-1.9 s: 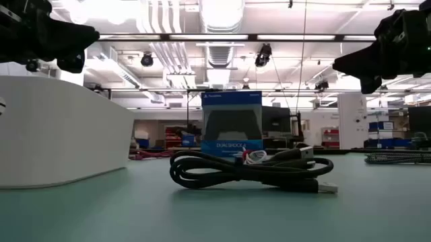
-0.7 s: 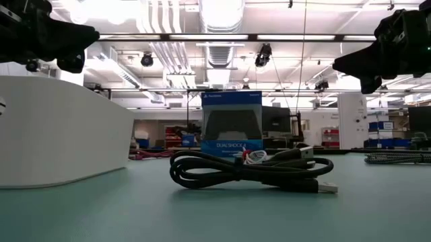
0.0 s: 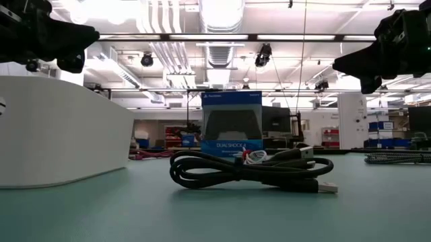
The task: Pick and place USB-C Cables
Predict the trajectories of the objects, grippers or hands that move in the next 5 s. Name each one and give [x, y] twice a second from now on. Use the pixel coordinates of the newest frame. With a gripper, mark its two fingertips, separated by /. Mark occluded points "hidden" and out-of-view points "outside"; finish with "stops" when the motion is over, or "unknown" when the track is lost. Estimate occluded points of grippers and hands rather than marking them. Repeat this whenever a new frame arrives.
robot's left gripper: [95, 38]/[92, 35] [95, 38]/[92, 35] [94, 28]/[91, 23] [96, 31]/[93, 25] outside outside [104, 7]/[102, 2] [107, 18]/[106, 14] [106, 17]/[105, 12] [104, 13]/[103, 9] [101, 10]/[100, 5]
robot's right gripper: [333, 77]/[331, 80] [333, 77]/[331, 79] [333, 75]/[333, 80] [333, 75]/[333, 80] [337, 63]/[335, 68] [318, 55]/[316, 60] [284, 45]/[283, 49] [249, 52]/[249, 57] [219, 56]/[220, 60] [189, 55]/[191, 59] [170, 58]/[172, 60]

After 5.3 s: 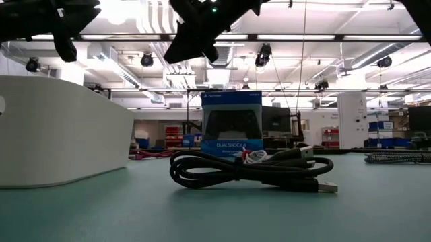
red braided cable: [150, 155] [150, 155] [150, 155] [150, 155] [150, 155] [150, 155] [150, 155] [150, 155] [150, 154] [152, 150] [151, 137]
robot's right gripper: [165, 57]/[168, 59] [154, 48]/[157, 50] [152, 80]/[153, 80] [160, 128]/[161, 127] [153, 142]/[154, 140] [146, 145]/[149, 140] [151, 157]/[153, 151] [150, 156]/[153, 154] [155, 158]/[155, 158] [159, 144]/[159, 144] [156, 129]/[156, 129]

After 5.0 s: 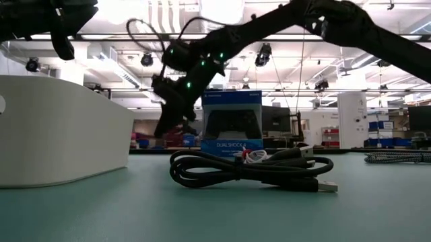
red braided cable: [151, 137] [141, 87] [128, 73] [115, 60] [89, 39] [59, 33] [46, 52] [48, 60] [51, 69] stops
robot's right gripper: [156, 129]/[156, 129] [148, 83]/[148, 83] [140, 64]/[140, 64] [132, 56]/[132, 56] [122, 45]/[122, 45] [83, 26]/[83, 26] [74, 48]/[74, 48] [77, 65]/[77, 65] stops

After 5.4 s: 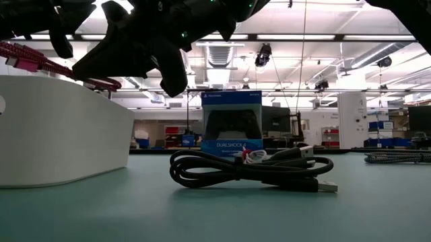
robot's right gripper: [78, 67]/[78, 67] [78, 67]/[78, 67] [79, 69]/[79, 69] [81, 71]/[81, 71] [81, 71]/[81, 71] [81, 71]/[81, 71] [81, 72]/[81, 72] [82, 73]/[80, 70] [85, 63]/[84, 61] [151, 17]/[151, 17] [220, 12]/[220, 12]

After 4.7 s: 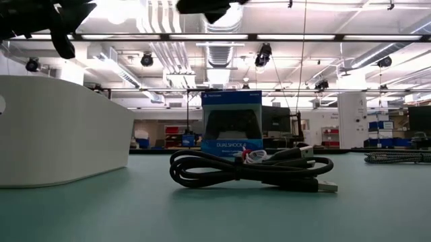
robot's left gripper: [96, 3]/outside [103, 2]/outside outside outside outside outside [268, 34]/[270, 27] [257, 93]/[259, 89] [258, 124]/[265, 117] [255, 158]/[262, 159] [254, 163]/[258, 163]
robot's right gripper: [181, 9]/[181, 9] [240, 19]/[240, 19] [274, 9]/[274, 9] [295, 4]/[295, 4] [319, 3]/[319, 3] [324, 5]/[324, 5] stops

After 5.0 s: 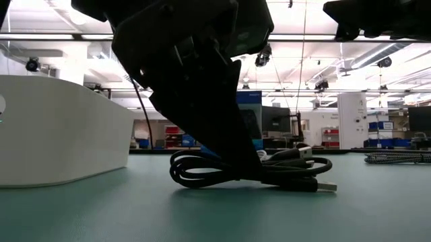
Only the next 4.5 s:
black coiled USB cable: [252, 171] [252, 169] [241, 83] [210, 15] [112, 24] [80, 41] [65, 54] [51, 79] [50, 96] hidden
robot's left gripper: [254, 163]/[258, 163] [256, 162]/[257, 162] [280, 102]/[280, 102] [233, 4]/[234, 2] [126, 41]/[127, 40] [87, 49]/[88, 48] [76, 62]/[77, 61] [66, 84]/[67, 84] [65, 103]/[66, 103] [67, 108]/[68, 108]
robot's right gripper: [323, 7]/[323, 7] [323, 7]/[323, 7] [320, 12]/[320, 12] [319, 14]/[319, 14] [319, 15]/[319, 15] stops

